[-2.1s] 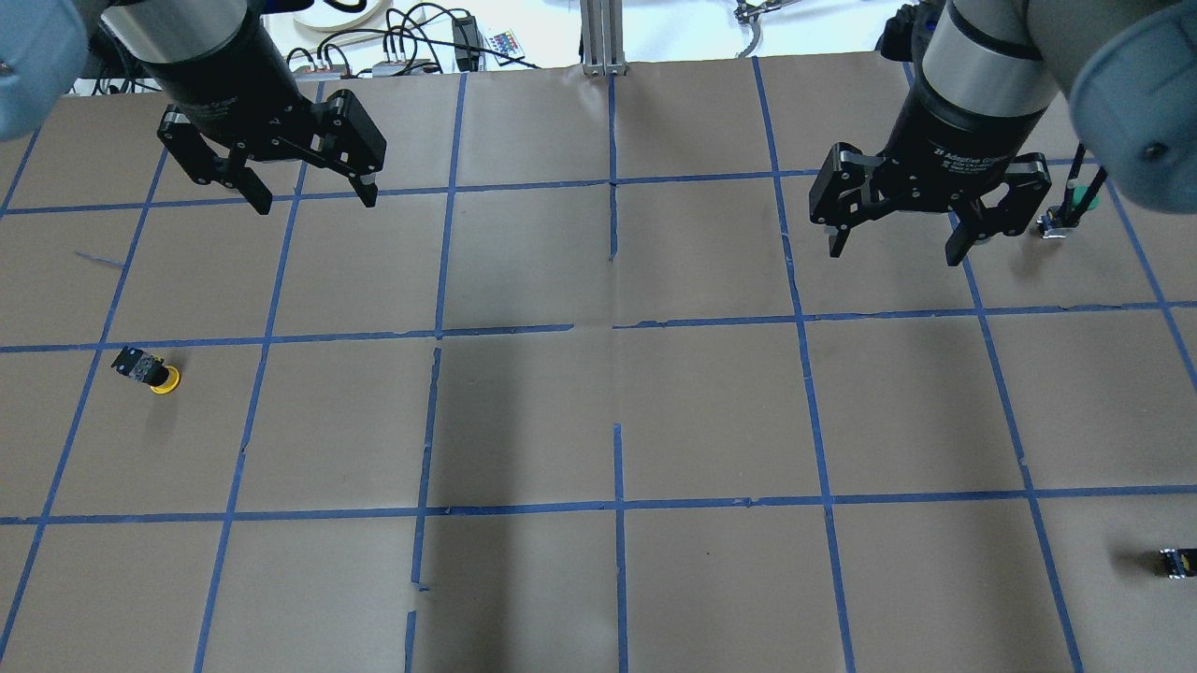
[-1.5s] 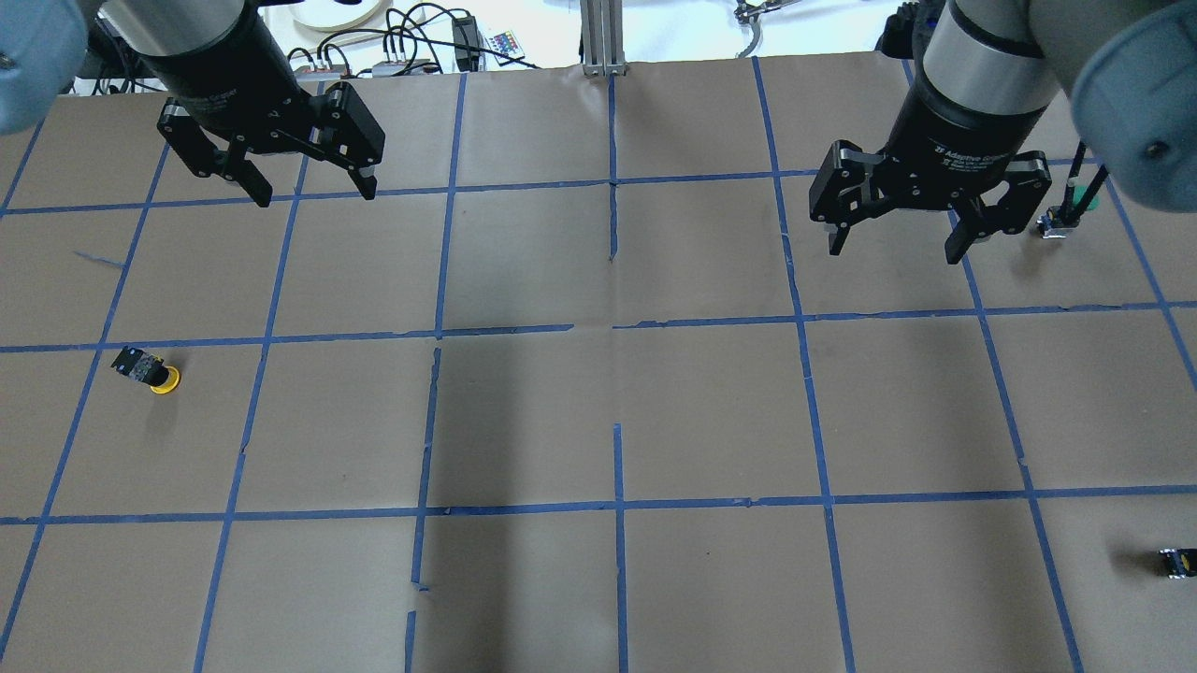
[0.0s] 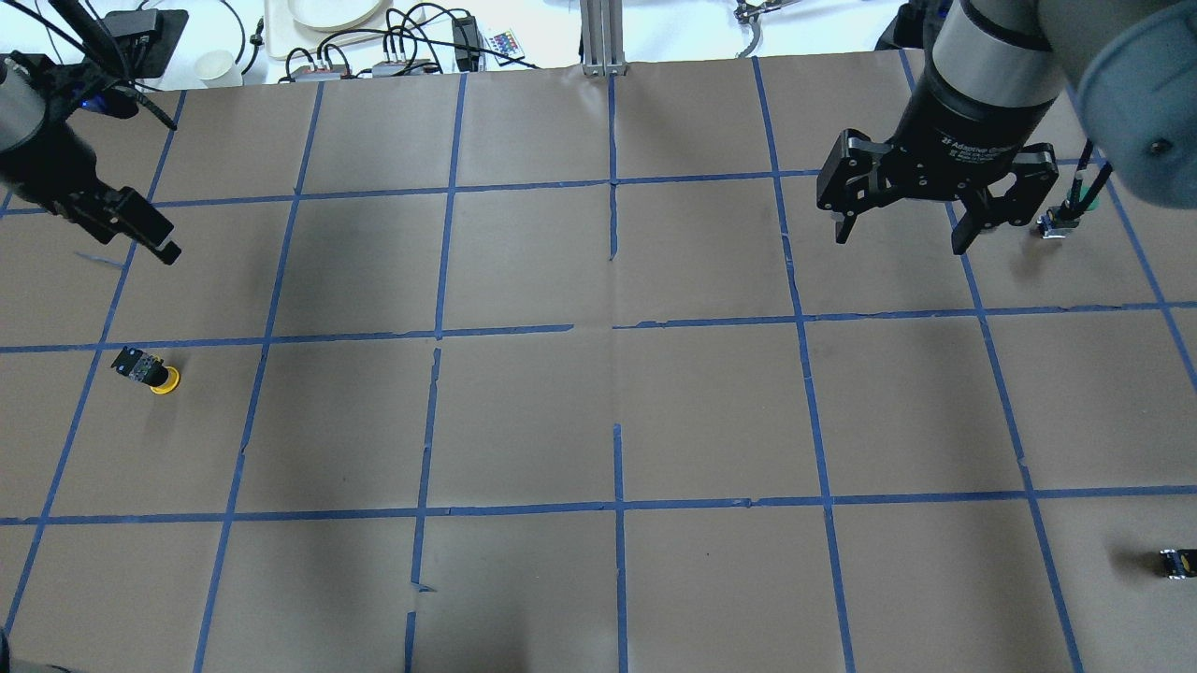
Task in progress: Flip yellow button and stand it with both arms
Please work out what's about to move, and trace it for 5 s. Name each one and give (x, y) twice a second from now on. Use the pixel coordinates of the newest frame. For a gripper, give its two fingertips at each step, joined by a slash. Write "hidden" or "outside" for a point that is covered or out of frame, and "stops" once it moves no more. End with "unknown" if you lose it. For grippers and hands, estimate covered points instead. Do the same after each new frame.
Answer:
yellow push button: (146, 370) (146, 370) (146, 370) (146, 370) (146, 370) (146, 370) (150, 363) (160, 346) (256, 352) (384, 357) (549, 303)
robot's left gripper: (109, 235)/(171, 253) (92, 295)/(147, 321) (89, 350)/(141, 372) (104, 361)/(151, 381) (104, 358)/(148, 377) (110, 360)/(148, 377) (119, 361)/(138, 371) (123, 338)/(140, 348) (208, 347)/(222, 356) (377, 354)/(386, 357) (533, 307)/(538, 301)
robot's right gripper: (845, 236)/(952, 246) (848, 222)/(955, 233) (861, 230)/(970, 238) (860, 240)/(968, 247) (862, 245)/(971, 253) (865, 235)/(974, 243) (866, 228)/(976, 237) (861, 228)/(970, 237) (861, 207)/(969, 217) (814, 198)/(907, 250) (764, 188)/(831, 277)

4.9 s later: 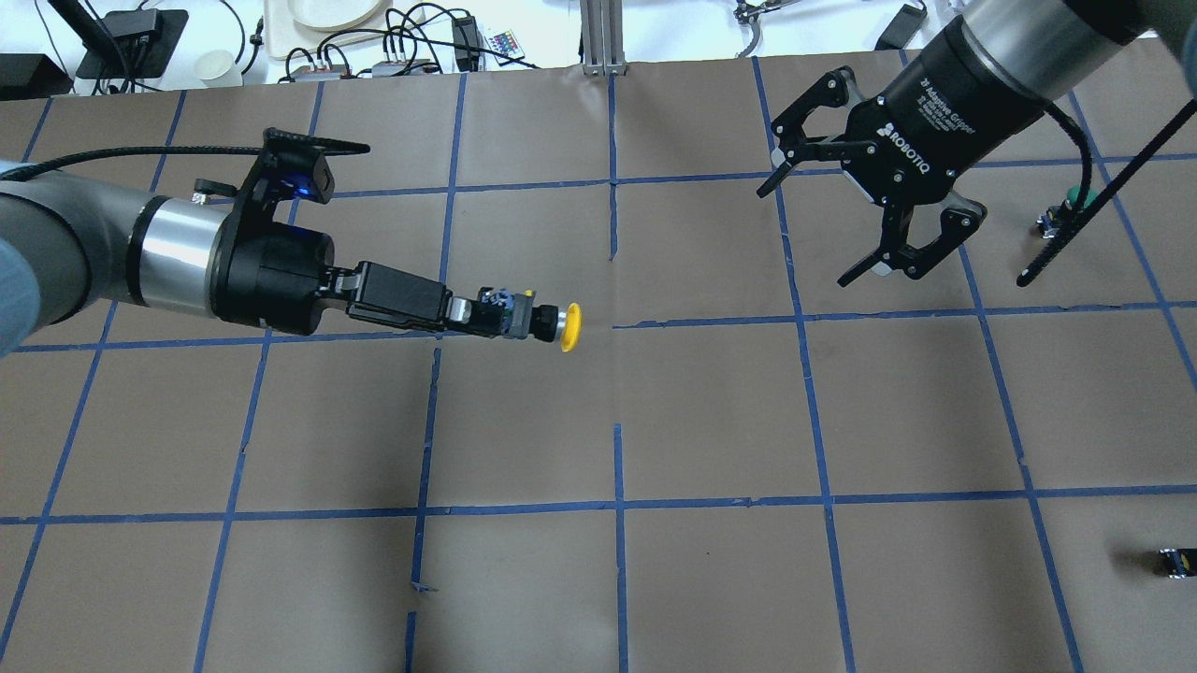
yellow push button: (527, 318) (610, 262) (665, 222) (676, 219) (678, 219) (679, 221) stops
robot's left gripper: (495, 326)/(500, 323) (597, 269)/(598, 255) (641, 245)/(640, 227) (650, 246)/(649, 228) (650, 247)/(649, 228) (651, 248)/(650, 230) (651, 252)/(650, 234) (651, 252)/(650, 234) (651, 252)/(650, 234) (651, 253)/(650, 235) (645, 262)/(643, 225)
robot's right gripper: (767, 197)/(840, 278) (762, 165)/(811, 268) (736, 144)/(772, 255) (726, 133)/(758, 247) (717, 160)/(751, 274) (715, 166)/(749, 279) (705, 180)/(740, 292) (694, 198)/(729, 308) (690, 210)/(714, 288) (690, 219)/(705, 270) (691, 211)/(706, 261)

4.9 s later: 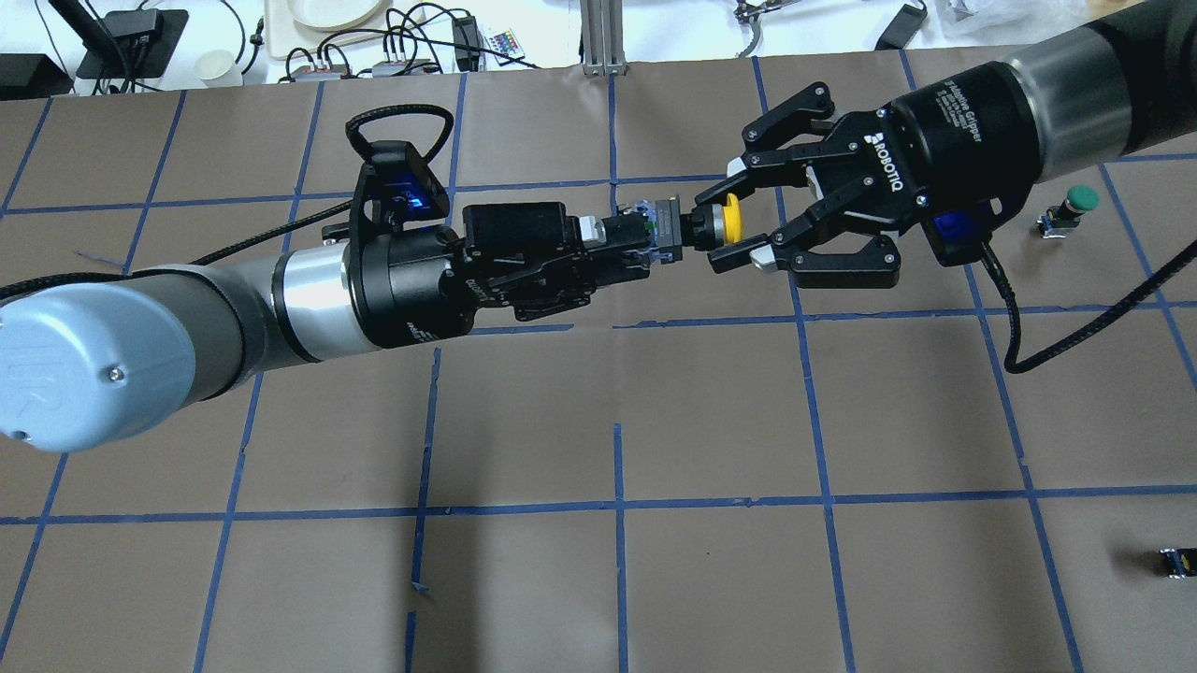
yellow push button: (681, 226) (706, 214) (829, 244) (985, 306) (1075, 320) (1117, 322) (1139, 326) (1147, 332) (1136, 341) (1123, 347) (1115, 355)
robot's left gripper: (649, 258)/(647, 231) (614, 284)/(612, 229) (494, 327)/(508, 286) (396, 318)/(441, 279) (365, 274)/(439, 251) (309, 223)/(400, 221) (255, 212)/(348, 203) (266, 217)/(360, 210) stops
robot's right gripper: (691, 214)/(705, 263) (710, 200)/(725, 250) (848, 233)/(873, 279) (1013, 301)/(1060, 327) (1075, 299)/(1124, 307) (1108, 301)/(1153, 302) (1139, 311)/(1182, 308) (1148, 317)/(1188, 313) (1134, 325)/(1172, 320) (1121, 330)/(1158, 325) (1114, 339)/(1150, 335)

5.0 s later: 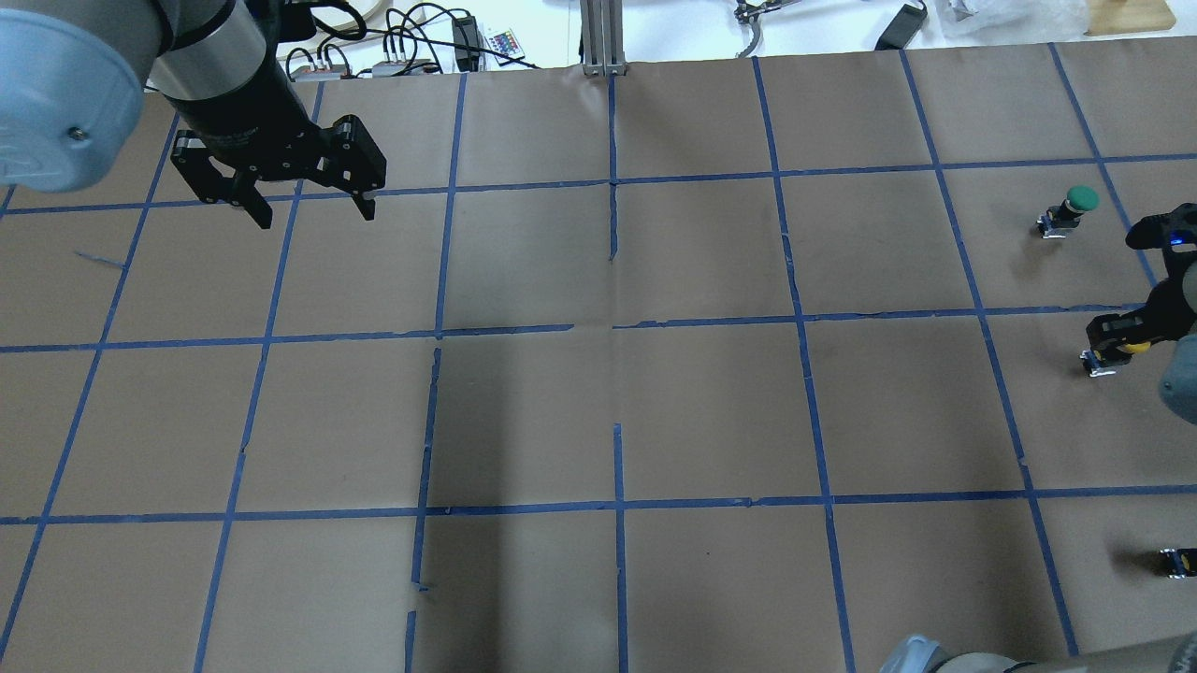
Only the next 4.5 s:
yellow push button: (1115, 355) (1116, 362) (1123, 372) stops
robot's left gripper: (272, 221)/(365, 212) (271, 219)/(365, 210) (259, 210)/(354, 202) (255, 207)/(351, 198) (257, 205)/(352, 196) (252, 196)/(348, 188) stops
robot's right gripper: (1114, 339)/(1150, 335) (1113, 346)/(1150, 341) (1130, 355)/(1167, 352) (1123, 362)/(1161, 360) (1108, 358)/(1188, 352) (1128, 347)/outside (1097, 280)/(1195, 284) (926, 248)/(1031, 242) (821, 284)/(929, 279) (858, 293)/(968, 292)

